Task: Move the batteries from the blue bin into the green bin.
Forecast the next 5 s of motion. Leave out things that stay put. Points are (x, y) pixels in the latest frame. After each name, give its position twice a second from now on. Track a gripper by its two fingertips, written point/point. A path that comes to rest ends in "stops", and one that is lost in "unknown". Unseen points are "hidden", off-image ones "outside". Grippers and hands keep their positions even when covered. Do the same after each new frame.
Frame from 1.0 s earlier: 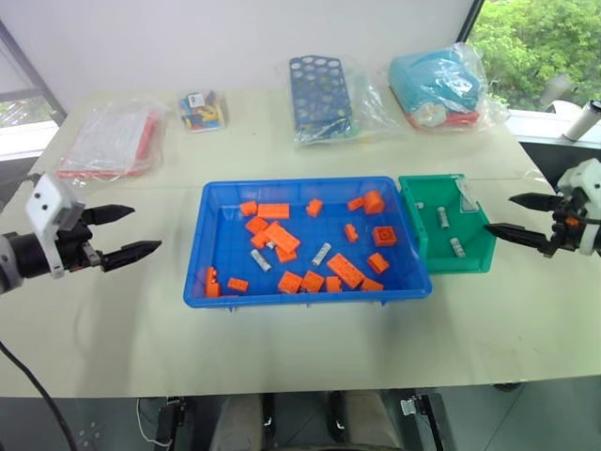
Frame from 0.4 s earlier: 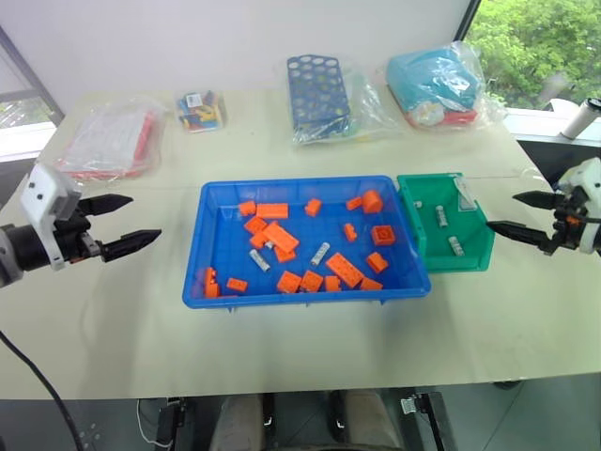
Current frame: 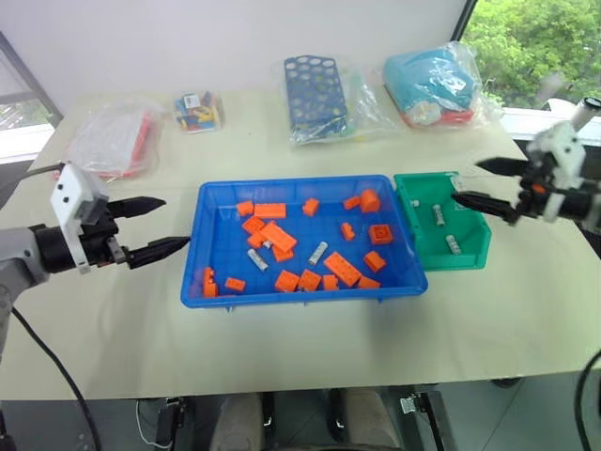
white battery: (260, 260) (260, 260) (260, 260) (260, 260) (253, 263) (254, 263) (252, 266) (251, 266) (304, 257) (389, 241) hidden
left gripper: (167, 202)/(192, 239) (206, 222)/(224, 263) (211, 230)/(228, 271) (206, 236)/(222, 277) (202, 226)/(221, 267) (206, 224)/(224, 266) (208, 224)/(225, 266) (208, 221)/(226, 263) (217, 219)/(233, 260) (229, 216)/(243, 257) (230, 218)/(244, 260)
right gripper: (475, 163)/(451, 195) (343, 202)/(322, 232) (288, 226)/(268, 255) (258, 241)/(243, 271) (251, 250)/(245, 268) (252, 252)/(246, 264) (254, 260)/(251, 270) (253, 262)/(249, 271) (306, 233)/(295, 244) (393, 185)/(371, 200) (309, 199)/(286, 222)

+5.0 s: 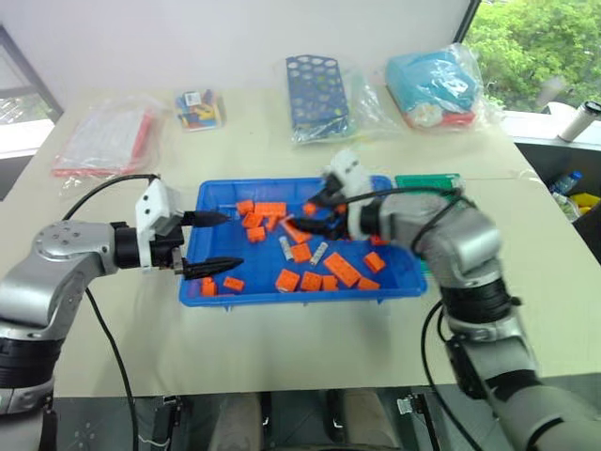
white battery: hidden (426, 236) (426, 236) (435, 239) hidden hidden hidden hidden hidden (435, 249) (432, 249)
white battery: (284, 248) (284, 248) (274, 247) (392, 173) hidden hidden hidden hidden hidden hidden hidden
white battery: (320, 254) hidden hidden (323, 255) (323, 255) (323, 255) (323, 255) (323, 254) (337, 238) (398, 186) (438, 231)
left gripper: (230, 218)/(244, 260) (223, 220)/(238, 262) (219, 211)/(236, 253) (224, 211)/(240, 253) (228, 211)/(244, 253) (232, 211)/(246, 253) (227, 208)/(243, 251) (226, 206)/(243, 248) stops
right gripper: (309, 199)/(286, 222) (293, 235)/(272, 257) (281, 244)/(273, 253) (393, 173)/(388, 179) (390, 200)/(379, 213) (348, 216)/(332, 237) (336, 225)/(318, 254) (332, 232)/(317, 264) (342, 226)/(327, 251) (407, 173)/(383, 191) (468, 186)/(437, 216)

